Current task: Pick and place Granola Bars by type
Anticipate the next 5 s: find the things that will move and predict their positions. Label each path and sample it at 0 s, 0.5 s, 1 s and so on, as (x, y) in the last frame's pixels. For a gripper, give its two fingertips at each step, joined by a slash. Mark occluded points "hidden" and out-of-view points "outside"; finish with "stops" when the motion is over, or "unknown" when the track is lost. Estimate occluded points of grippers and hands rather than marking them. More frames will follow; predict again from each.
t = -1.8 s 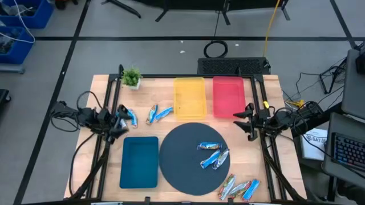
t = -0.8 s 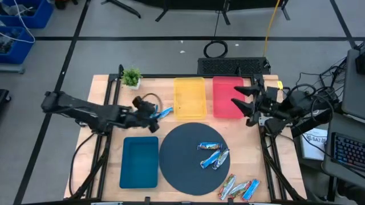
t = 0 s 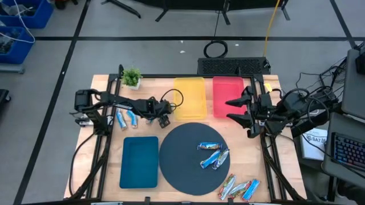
blue wrapped granola bar: hidden (164, 109) (170, 95) (182, 87) (185, 97) (187, 106) (189, 110) stops
robot's left gripper: (162, 108)/(166, 115) (164, 112)/(164, 113) (170, 96)/(170, 97) (186, 92)/(186, 92) (190, 113)/(190, 113) (181, 96)/(184, 102) (156, 94)/(160, 98) (145, 107)/(151, 110) (150, 114)/(155, 116) (153, 115)/(157, 116) (155, 115)/(160, 117)
robot's right gripper: (227, 114)/(226, 103) (231, 112)/(230, 100) (230, 108)/(230, 97) (230, 107)/(230, 96) (230, 108)/(229, 97) (230, 112)/(230, 100) (221, 115)/(223, 105) (215, 135)/(215, 125) stops

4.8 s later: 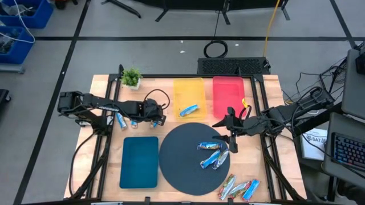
blue and silver granola bar: (155, 118) (155, 118) (156, 118) hidden (190, 96) (189, 100) (187, 103) stops
robot's left gripper: (154, 114)/(158, 116) (153, 115)/(160, 118) (152, 118)/(160, 121) (162, 113)/(162, 114) (186, 91)/(186, 91) (187, 100)/(187, 102) (172, 97)/(176, 102) (141, 104)/(149, 105) (132, 122)/(142, 120) (126, 120)/(139, 118) (132, 118)/(139, 117)
robot's right gripper: (213, 136)/(213, 127) (213, 136)/(213, 127) (213, 136)/(213, 126) (211, 136)/(211, 126) (211, 135)/(211, 125) (210, 133)/(211, 123) (212, 133)/(212, 123) (213, 133)/(213, 123) (213, 127)/(215, 116) stops

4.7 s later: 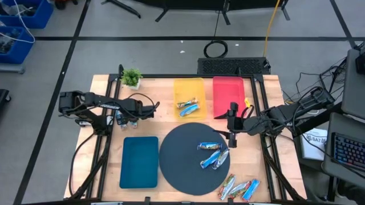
blue and silver granola bar: (132, 118) hidden hidden (173, 73) (184, 83) (188, 88) (188, 95) stops
robot's left gripper: (127, 120)/(139, 117) (136, 118)/(139, 117) (160, 100)/(160, 101) (168, 84)/(168, 84) (180, 92)/(180, 92) (185, 92)/(185, 92) (183, 87)/(185, 92) (142, 85)/(152, 88) (121, 110)/(131, 107) (117, 124)/(127, 121) (117, 123)/(126, 119)

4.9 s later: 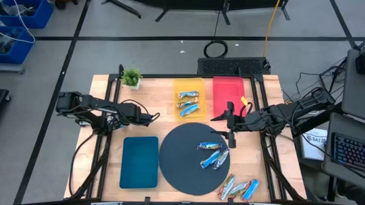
blue wrapped granola bar: (121, 120) hidden hidden hidden hidden (181, 88) (186, 91) (188, 92) stops
robot's left gripper: (117, 123)/(126, 119) (118, 126)/(127, 122) (120, 126)/(124, 124) (134, 122)/(134, 121) (163, 97)/(163, 97) (175, 95)/(175, 95) (180, 95)/(180, 96) (177, 91)/(178, 99) (180, 108)/(181, 116) (178, 130)/(178, 139) (177, 135)/(177, 144)
robot's right gripper: (211, 130)/(211, 121) (214, 130)/(214, 120) (221, 126)/(220, 116) (222, 124)/(222, 114) (222, 124)/(222, 114) (222, 124)/(222, 113) (214, 121)/(216, 112) (215, 145)/(216, 132) (218, 153)/(216, 143) (214, 149)/(213, 140) (214, 144)/(213, 142)

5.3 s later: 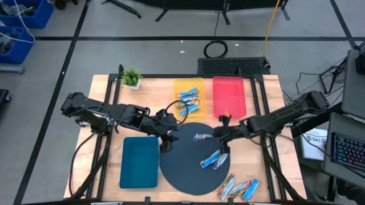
dark blue and silver granola bar: (205, 137) (200, 121) (197, 112) (193, 110) (188, 109) (183, 107) (152, 133) (143, 148) stops
robot's left gripper: (177, 130)/(179, 138) (186, 111)/(189, 119) (179, 106)/(181, 114) (183, 102)/(185, 109) (185, 101)/(186, 106) (184, 103)/(184, 104) (158, 131)/(158, 132) (145, 147)/(146, 148) (144, 150)/(144, 151) (149, 142)/(152, 150) (170, 131)/(171, 140)
robot's right gripper: (211, 136)/(211, 135) (206, 123)/(206, 122) (202, 113)/(202, 113) (193, 107)/(193, 107) (188, 109)/(188, 109) (190, 115)/(190, 109) (216, 117)/(215, 108) (215, 121)/(215, 113) (216, 148)/(215, 141) (215, 161)/(212, 154) (213, 160)/(211, 154)

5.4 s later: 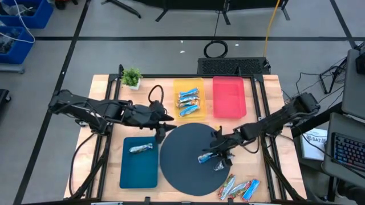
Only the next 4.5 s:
blue wrapped granola bar: (209, 156) (199, 122) (194, 119) (189, 118) (162, 138) (135, 157) (137, 159) (139, 160) stops
silver wrapped granola bar: (224, 162) (224, 162) (224, 162) (224, 162) (224, 162) (224, 162) (223, 162) (223, 162) (216, 146) (206, 121)
robot's left gripper: (174, 119)/(176, 126) (186, 110)/(187, 116) (188, 115)/(188, 122) (190, 116)/(190, 119) (180, 123)/(180, 125) (141, 154)/(141, 155) (139, 158)/(140, 160) (147, 150)/(150, 156) (168, 115)/(169, 122) (179, 105)/(180, 112)
robot's right gripper: (210, 154)/(210, 154) (200, 123)/(200, 122) (195, 119)/(195, 118) (191, 120)/(191, 119) (206, 129)/(204, 121) (215, 133)/(214, 125) (223, 150)/(222, 144) (229, 162)/(226, 155) (225, 160)/(225, 159) (207, 122)/(207, 121)

